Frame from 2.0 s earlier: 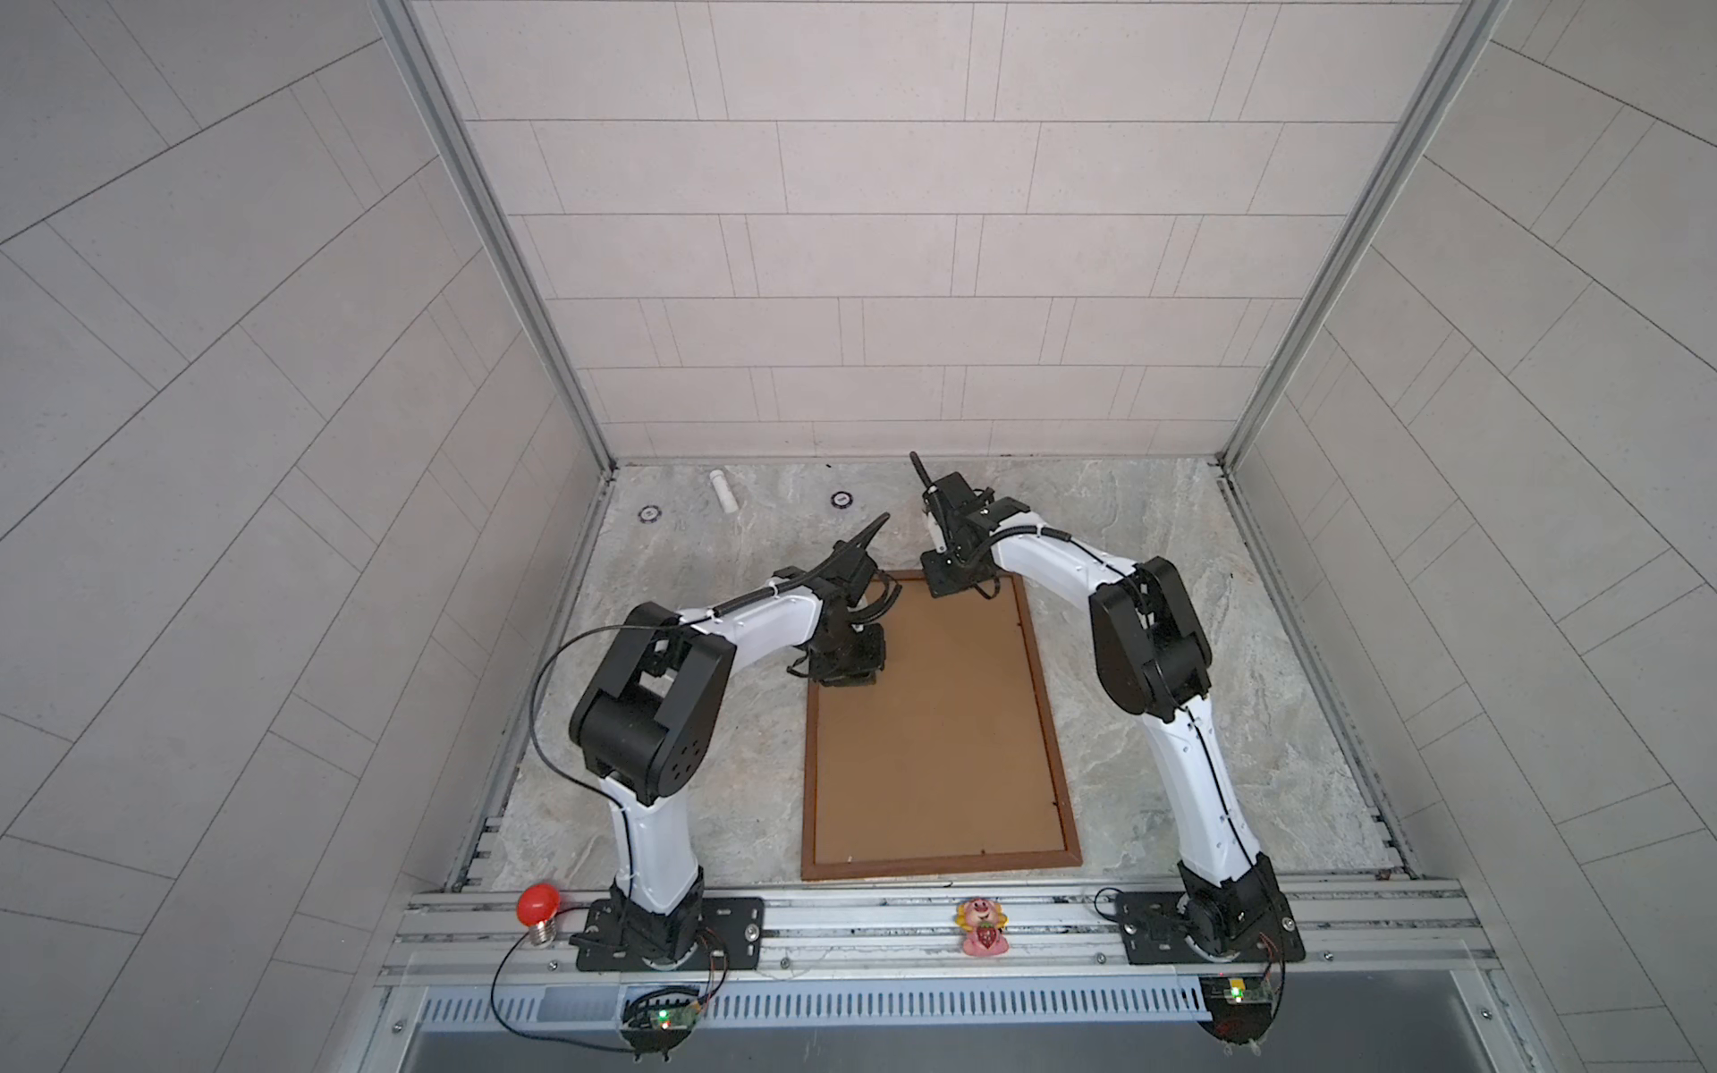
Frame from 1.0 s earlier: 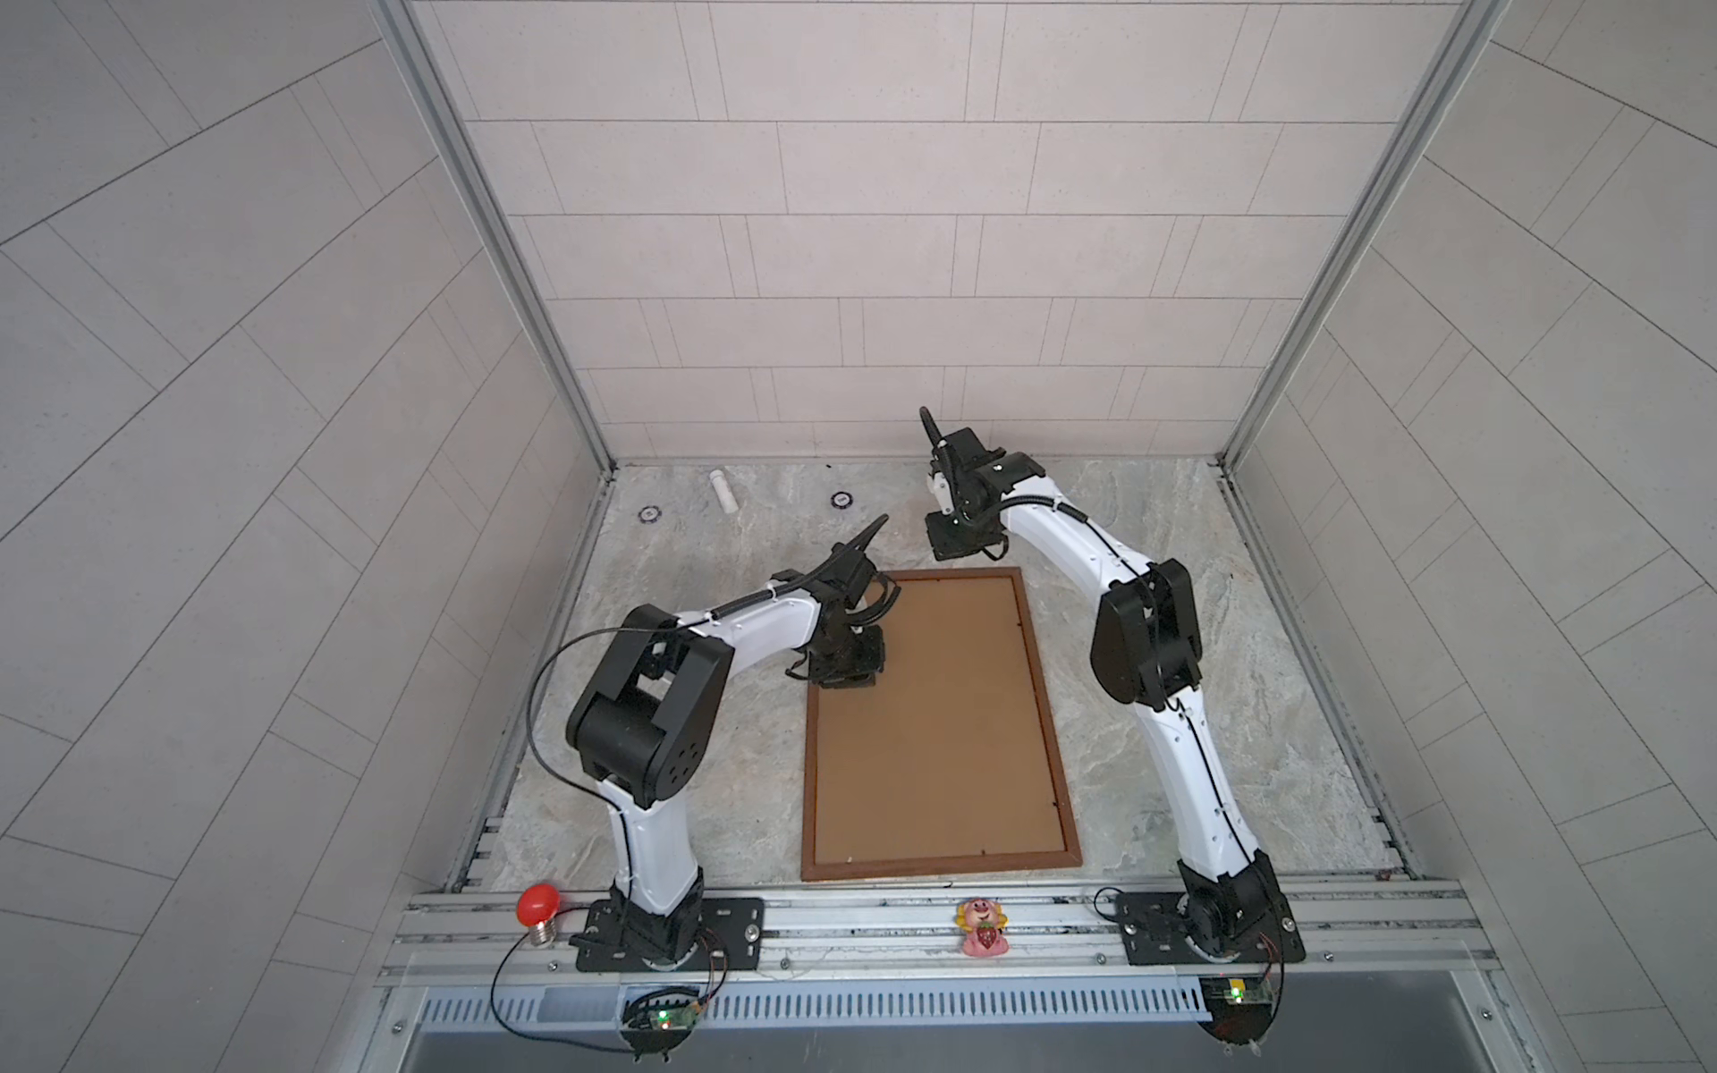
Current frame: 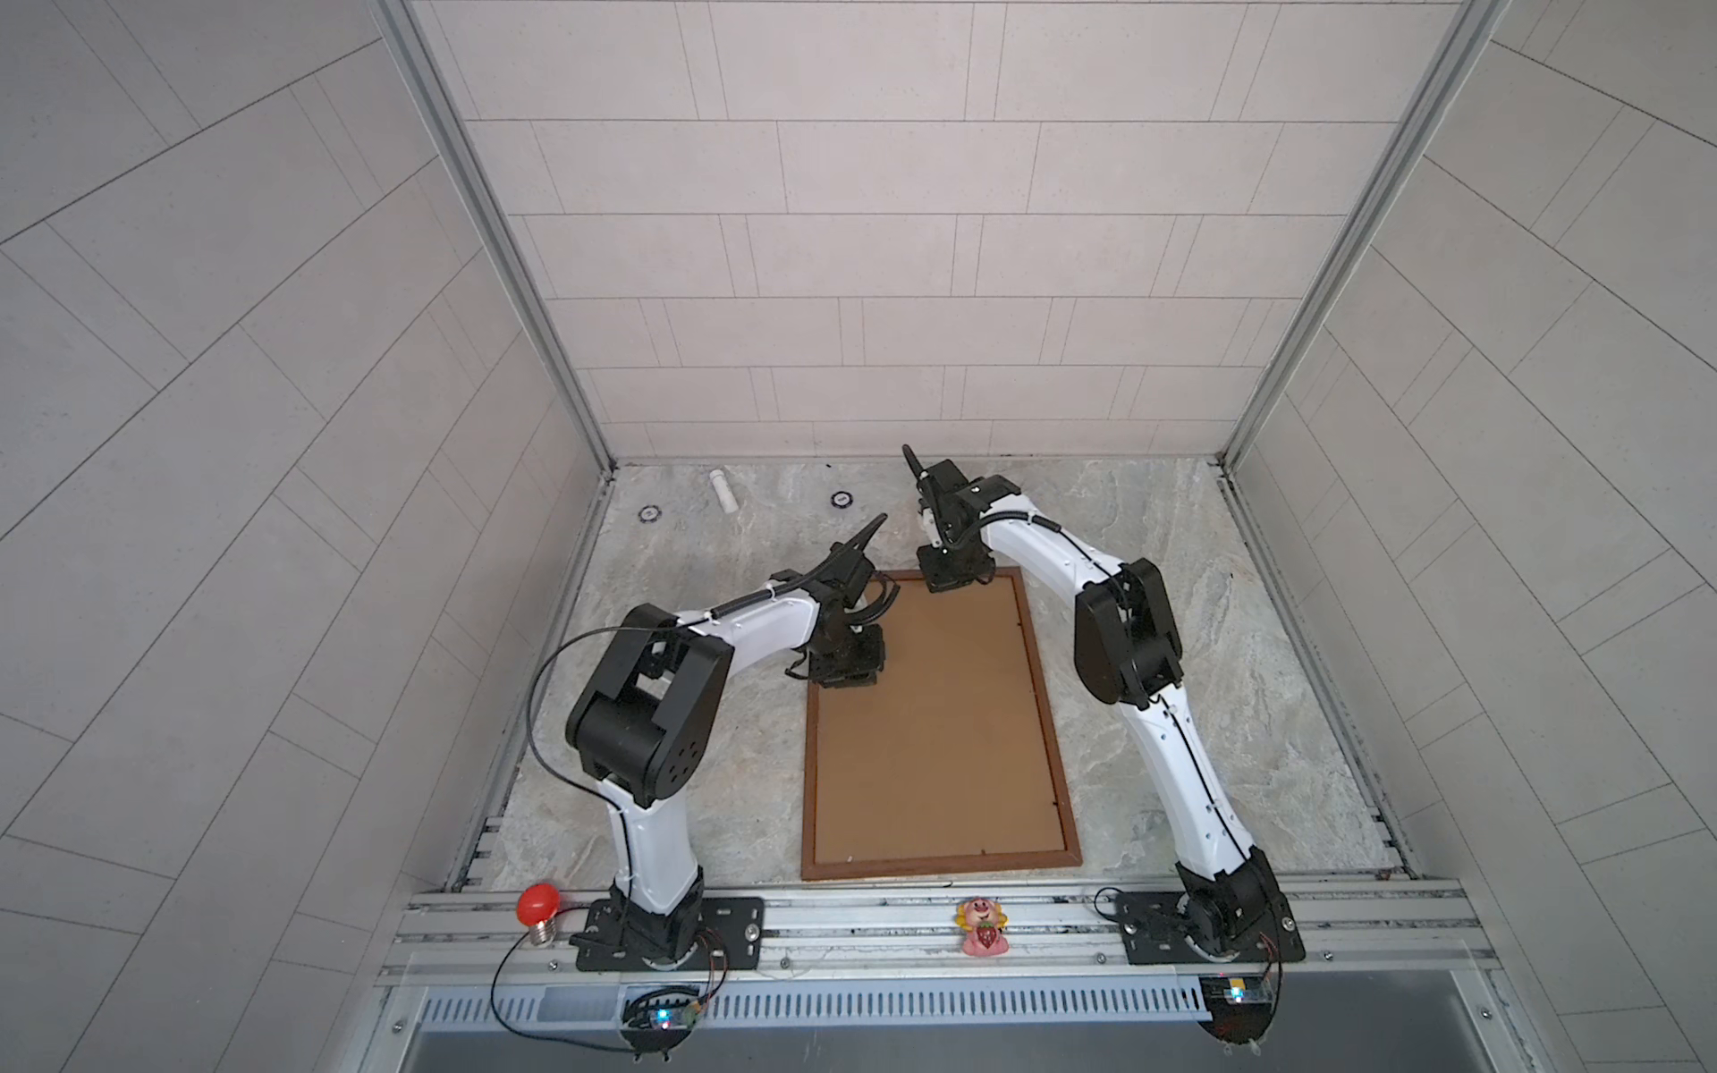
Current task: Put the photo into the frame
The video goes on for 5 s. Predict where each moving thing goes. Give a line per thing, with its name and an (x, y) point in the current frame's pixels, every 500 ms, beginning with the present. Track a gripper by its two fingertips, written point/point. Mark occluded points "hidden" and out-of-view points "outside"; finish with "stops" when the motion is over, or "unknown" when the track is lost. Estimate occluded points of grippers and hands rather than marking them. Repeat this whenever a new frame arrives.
left gripper: (861, 676)/(872, 676) (861, 676)/(872, 676) (829, 660)/(840, 657) (767, 688)/(778, 686) (765, 700)/(775, 697) (791, 695)/(802, 692) (791, 695)/(802, 692) (787, 702)/(797, 699) (799, 700)/(808, 697) stops
right gripper: (928, 585)/(936, 585) (928, 582)/(936, 582) (993, 585)/(1001, 585) (1026, 665)/(1031, 670) (1017, 705)/(1022, 711) (1001, 687)/(1006, 692) (1003, 684)/(1009, 689) (1015, 677)/(1021, 682) (1006, 692)/(1011, 697) (1006, 673)/(1012, 681) (1011, 631)/(1018, 639)

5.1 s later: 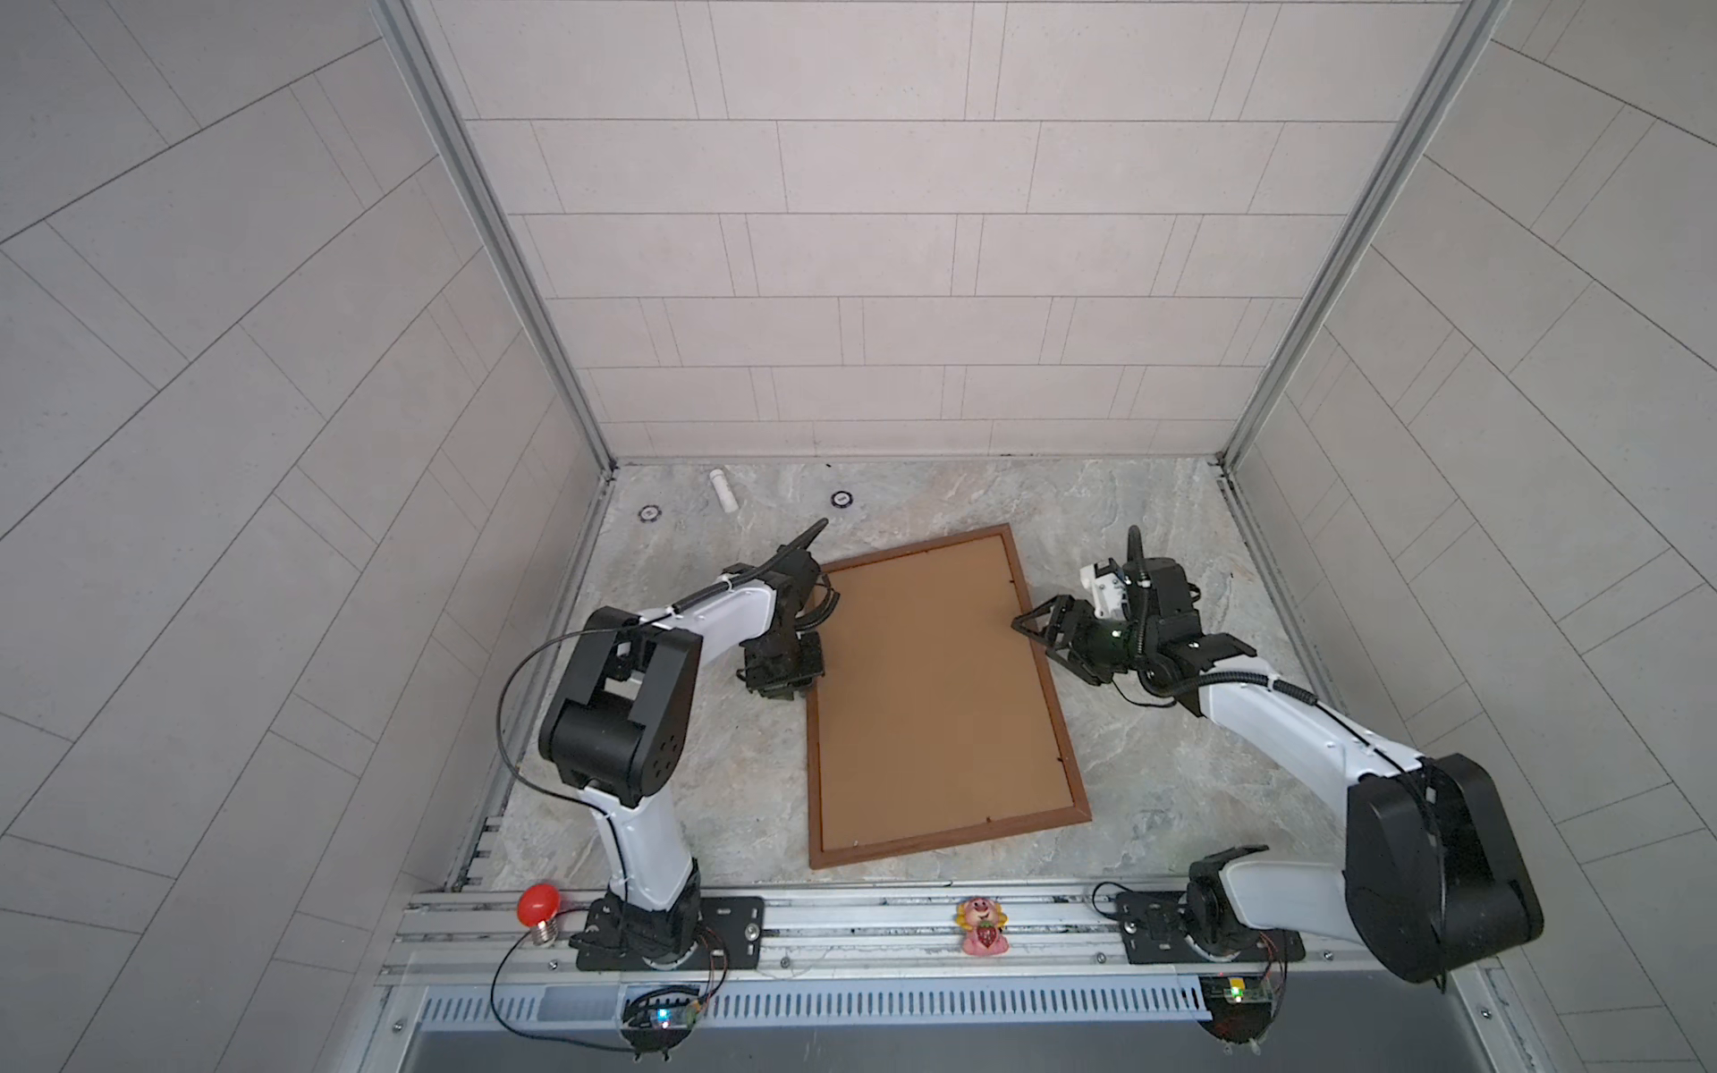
wooden picture frame with blue photo: (934, 689) (907, 657) (875, 636) (859, 631) (850, 630) (840, 628) (818, 625) (861, 633) (930, 639) (969, 649) (966, 659)
left gripper: (799, 689)/(810, 687) (802, 687)/(813, 684) (832, 676)/(840, 671) (832, 627)/(840, 619) (845, 555)/(845, 545) (858, 553)/(861, 542) (816, 582)/(818, 571) (824, 589)/(828, 578) (863, 612)/(869, 602) (885, 639)/(892, 631) (870, 658)/(879, 649)
right gripper: (1011, 622)/(1020, 630) (985, 563)/(987, 574) (901, 534)/(901, 547) (870, 561)/(875, 583) (864, 574)/(875, 598) (850, 585)/(869, 604) (880, 604)/(899, 620) (974, 570)/(995, 588) (1037, 575)/(1060, 597) (1045, 595)/(1074, 615) (1047, 596)/(1077, 616)

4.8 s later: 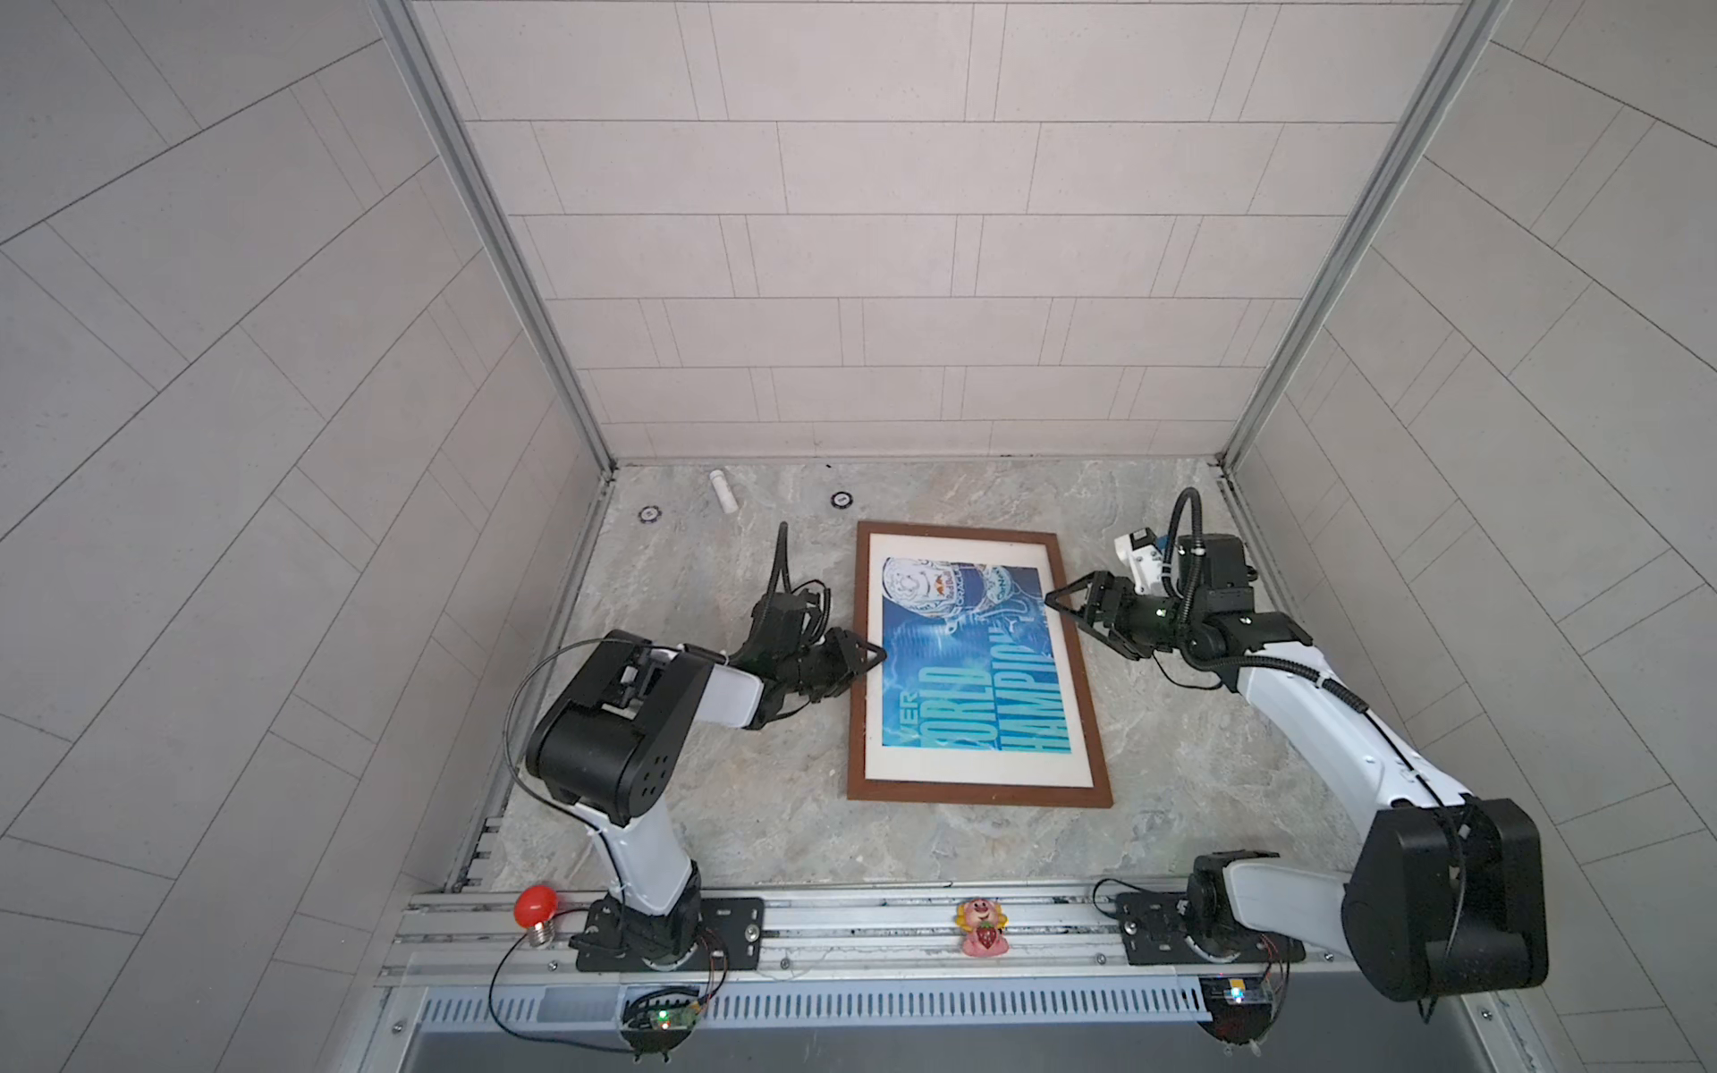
left gripper: (877, 660)/(885, 652) (858, 655)/(869, 644) (781, 582)/(789, 555) (673, 649)/(706, 641) (679, 633)/(711, 625) stops
right gripper: (1044, 598)/(1076, 617) (1052, 593)/(1078, 614) (1124, 569)/(1129, 614) (1140, 614)/(1132, 655) (1113, 612)/(1111, 655) (1105, 604)/(1105, 646) stops

